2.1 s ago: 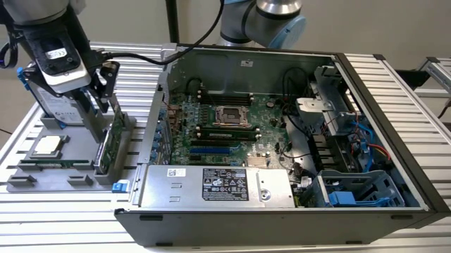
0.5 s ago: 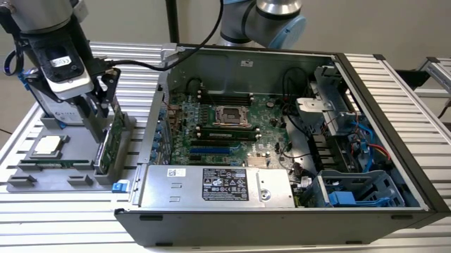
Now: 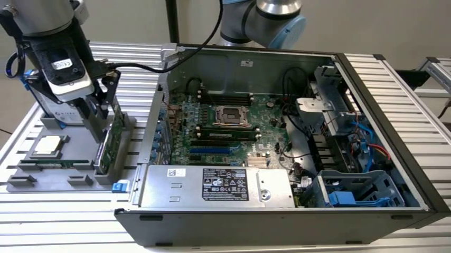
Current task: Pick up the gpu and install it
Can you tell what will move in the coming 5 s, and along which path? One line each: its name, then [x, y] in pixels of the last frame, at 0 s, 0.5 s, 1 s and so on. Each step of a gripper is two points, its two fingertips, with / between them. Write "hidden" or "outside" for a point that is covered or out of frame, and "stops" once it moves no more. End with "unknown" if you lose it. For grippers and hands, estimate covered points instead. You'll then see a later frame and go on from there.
black two-finger gripper: [90, 117]/[107, 117] [91, 117]/[108, 117] [92, 119]/[109, 119] [93, 120]/[109, 120] [94, 122]/[110, 122] [95, 124]/[111, 124] [96, 126]/[112, 126] [97, 128]/[113, 128] [98, 130]/[114, 130] [99, 132]/[115, 132] [100, 133]/[116, 133]

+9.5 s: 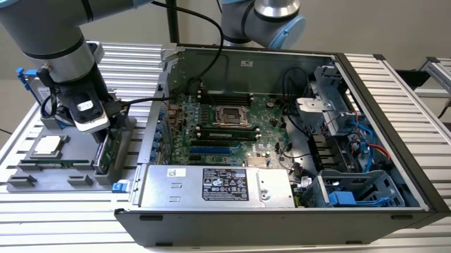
green graphics card: [110, 141] [109, 139] [107, 137] [105, 134] [103, 131] [100, 126] [97, 121] [95, 116] [91, 109] [88, 102] [84, 93]
black two-finger gripper: [104, 136]/[114, 136] [103, 134]/[113, 134] [101, 131]/[111, 131] [99, 128]/[109, 128] [97, 124]/[107, 124] [94, 119]/[104, 119] [91, 114]/[101, 114] [87, 108]/[99, 108] [83, 101]/[95, 101] [79, 93]/[91, 93] [74, 85]/[87, 85]

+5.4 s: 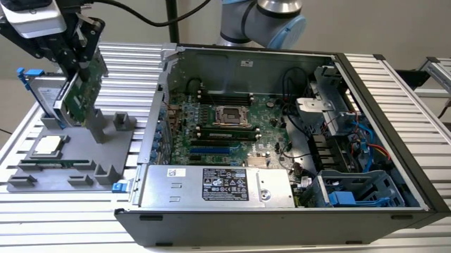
green graphics card: [81, 88] [77, 79] [73, 72] [71, 69] [78, 70] [86, 71] [94, 72] [100, 72] [109, 73] [115, 74] [122, 74]
black two-finger gripper: [71, 79]/[85, 79] [67, 71]/[80, 70] [63, 63]/[77, 62] [61, 60]/[75, 59] [68, 60]/[82, 59] [77, 60]/[91, 60] [85, 61]/[99, 60] [92, 61]/[106, 60] [101, 61]/[114, 60] [108, 62]/[121, 61] [114, 62]/[128, 61]

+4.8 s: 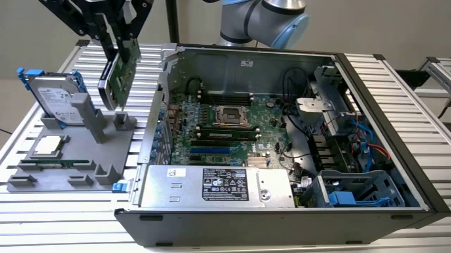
green graphics card: [119, 74] [125, 74] [131, 74] [137, 74] [143, 74] [149, 74] [156, 74] [161, 74] [164, 74] stops
black two-finger gripper: [112, 62]/[125, 61] [118, 62]/[132, 61] [124, 62]/[138, 61] [131, 62]/[144, 62] [137, 62]/[151, 62] [144, 62]/[158, 62] [151, 62]/[164, 62] [157, 63]/[170, 63] [161, 63]/[174, 63] [164, 63]/[178, 63] [164, 63]/[178, 63]

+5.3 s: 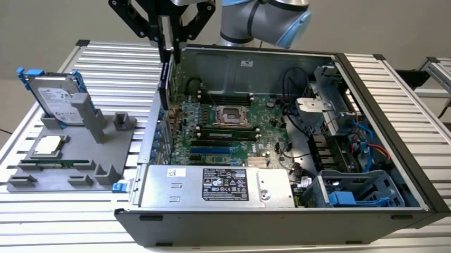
green graphics card: [168, 74] [173, 75] [177, 75] [182, 75] [187, 75] [192, 76] [196, 76] [199, 76] [203, 77] [209, 77] [216, 78]
black two-finger gripper: [164, 63]/[178, 63] [169, 63]/[182, 63] [173, 63]/[186, 63] [178, 63]/[191, 63] [183, 63]/[196, 63] [188, 63]/[201, 63] [192, 63]/[205, 63] [195, 63]/[208, 63] [198, 63]/[211, 63] [204, 64]/[216, 64] [211, 64]/[223, 64]

